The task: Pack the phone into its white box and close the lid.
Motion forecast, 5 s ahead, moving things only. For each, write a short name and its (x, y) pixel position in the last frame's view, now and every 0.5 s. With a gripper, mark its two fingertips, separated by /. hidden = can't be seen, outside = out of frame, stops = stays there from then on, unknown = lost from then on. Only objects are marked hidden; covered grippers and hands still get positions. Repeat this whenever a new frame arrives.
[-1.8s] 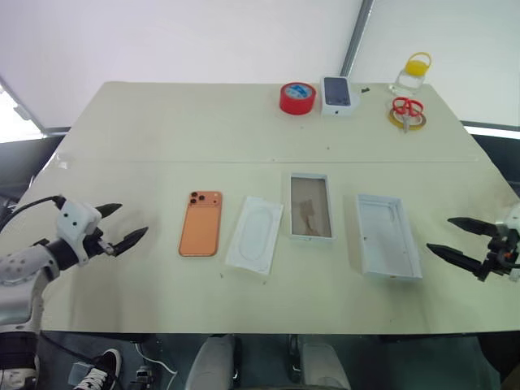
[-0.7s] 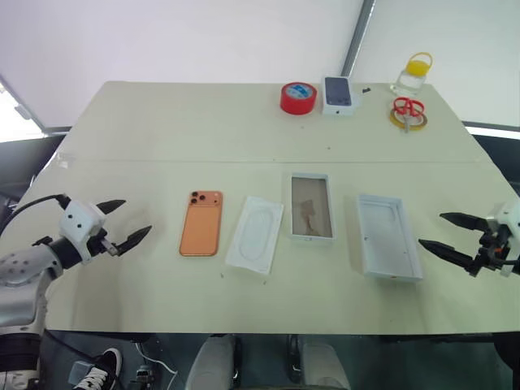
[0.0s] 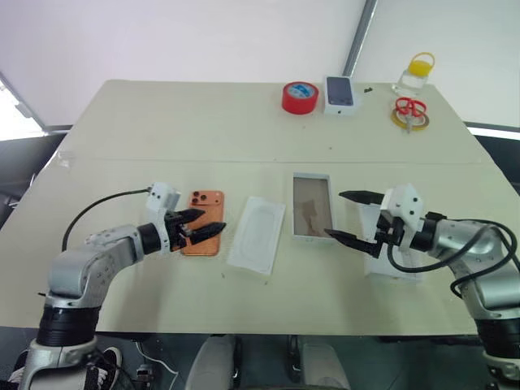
white insert tray: (255, 235) (255, 235) (256, 237) (255, 224) (252, 205) (257, 191) (272, 194) (286, 204) (291, 214) stops
white box base with brown interior: (311, 207) (311, 207) (311, 207) (311, 207) (310, 208) (298, 213) (290, 216) stops
left gripper: (205, 212)/(227, 224) (253, 221)/(258, 221) (250, 226)/(254, 225) (245, 216)/(248, 214) (239, 200)/(242, 199) (243, 188)/(246, 186) (258, 191)/(261, 188) (272, 199)/(275, 197) (280, 196)/(292, 191) (233, 174)/(252, 174) (179, 180)/(199, 182)
right gripper: (338, 194)/(323, 230) (323, 196)/(307, 230) (324, 198)/(309, 232) (318, 208)/(308, 243) (307, 229)/(304, 245) (292, 242)/(291, 246) (315, 240)/(311, 256) (339, 231)/(333, 253) (338, 221)/(331, 243) (307, 203)/(306, 206) (285, 220)/(285, 223)

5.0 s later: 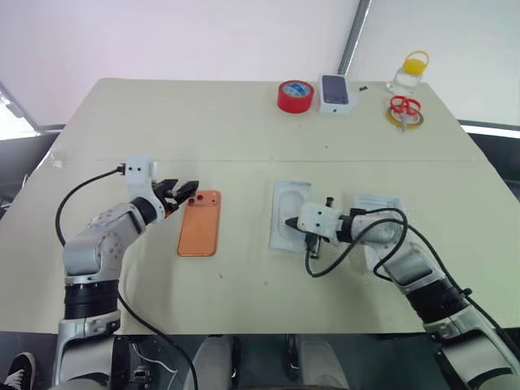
orange phone: (201, 223) (201, 223) (199, 225) (196, 226) (204, 226) (206, 226) (206, 225) (204, 218) (207, 208) (212, 204) (214, 204)
left gripper: (179, 180)/(199, 182) (172, 199)/(190, 198) (174, 212)/(190, 208) (177, 224)/(192, 217) (194, 226)/(212, 218) (203, 228)/(219, 222) (207, 232)/(215, 228) (208, 226)/(213, 223) (213, 217)/(217, 213) (217, 214)/(222, 210) (219, 214)/(224, 210)
right gripper: (285, 220)/(285, 223) (283, 214)/(283, 217) (262, 214)/(262, 217) (235, 216)/(235, 219) (226, 217)/(226, 220) (224, 218)/(224, 221) (223, 219)/(223, 222) (224, 199)/(222, 206) (259, 220)/(258, 239) (283, 245)/(283, 261) (284, 248)/(283, 252)

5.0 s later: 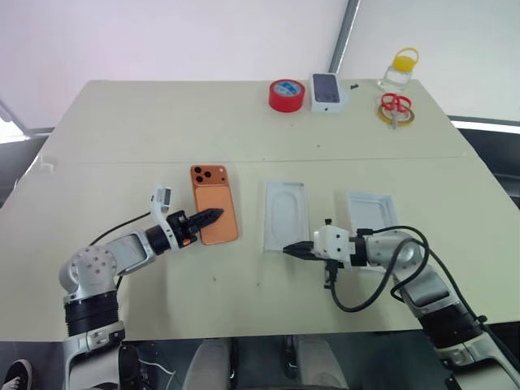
orange phone: (214, 204) (227, 202) (239, 200) (253, 197) (258, 200) (258, 204) (256, 206) (257, 206) (300, 211) (330, 223) (332, 225)
white insert tray: (287, 215) (275, 212) (263, 209) (253, 206) (255, 206) (256, 206) (256, 206) (256, 206) hidden hidden hidden
white box base with brown interior: (287, 218) (275, 214) (263, 211) (253, 208) (255, 209) (256, 209) (256, 209) (256, 209) (301, 213) (331, 225) (332, 227)
white box lid with phone picture: (379, 234) (379, 234) (379, 234) (379, 234) (379, 234) (379, 234) (379, 234) (379, 234) (396, 240) (413, 245) (414, 245)
left gripper: (219, 214)/(224, 210) (231, 212)/(236, 208) (243, 210)/(248, 206) (257, 207)/(262, 203) (257, 205)/(267, 199) (248, 204)/(261, 199) (229, 201)/(238, 197) (229, 203)/(232, 201) (276, 212)/(279, 210) (305, 223)/(307, 221) (299, 218)/(301, 216)
right gripper: (284, 248)/(283, 252) (287, 238)/(285, 251) (291, 228)/(287, 250) (292, 219)/(288, 249) (288, 219)/(285, 248) (286, 218)/(282, 247) (289, 210)/(286, 228) (288, 208)/(288, 210) (321, 209)/(321, 212) (352, 221)/(352, 224) (354, 226)/(354, 229)

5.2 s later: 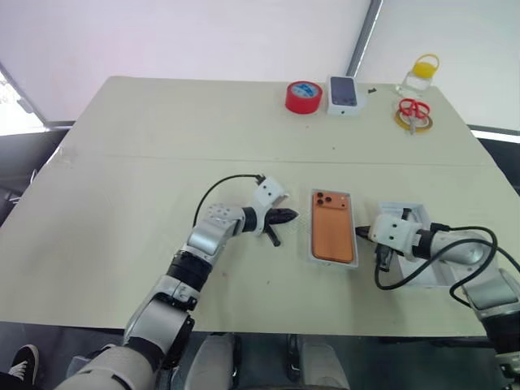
white box lid with phone picture: (415, 245) (432, 246) (435, 246) (435, 246) (435, 246) (433, 243) (419, 236) (368, 173) (297, 171) (291, 199) (287, 217)
left gripper: (296, 216)/(298, 214) (272, 203)/(275, 201) (249, 188)/(262, 210) (231, 196)/(240, 227) (235, 204)/(240, 239) (238, 212)/(246, 247) (232, 201)/(241, 235) (235, 196)/(245, 227) (250, 188)/(252, 191) (258, 193)/(260, 195) (267, 197)/(269, 200)
right gripper: (355, 228)/(355, 232) (384, 231)/(383, 234) (393, 217)/(380, 239) (398, 252)/(385, 255) (392, 264)/(383, 261) (401, 249)/(396, 245) (391, 239)/(387, 237) (355, 180)/(351, 177) (291, 180)/(288, 177) (285, 199)/(281, 196) (284, 209)/(279, 204)

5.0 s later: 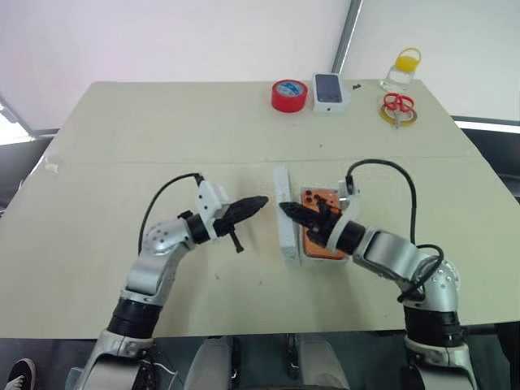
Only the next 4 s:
white box lid with phone picture: (287, 217) (304, 219) (318, 222) (321, 223) (325, 223) (331, 224) stops
left gripper: (267, 197)/(269, 200) (285, 200)/(287, 203) (298, 203)/(300, 206) (278, 207)/(280, 210) (297, 214)/(298, 217) (303, 212)/(305, 215) (302, 207)/(304, 209) (307, 190)/(312, 197) (283, 182)/(300, 206)
right gripper: (284, 209)/(279, 204) (332, 195)/(323, 191) (379, 183)/(357, 185) (358, 193)/(355, 195) (350, 199)/(347, 201) (355, 202)/(353, 204) (352, 204)/(350, 206) (340, 212)/(334, 218) (344, 200)/(323, 227)

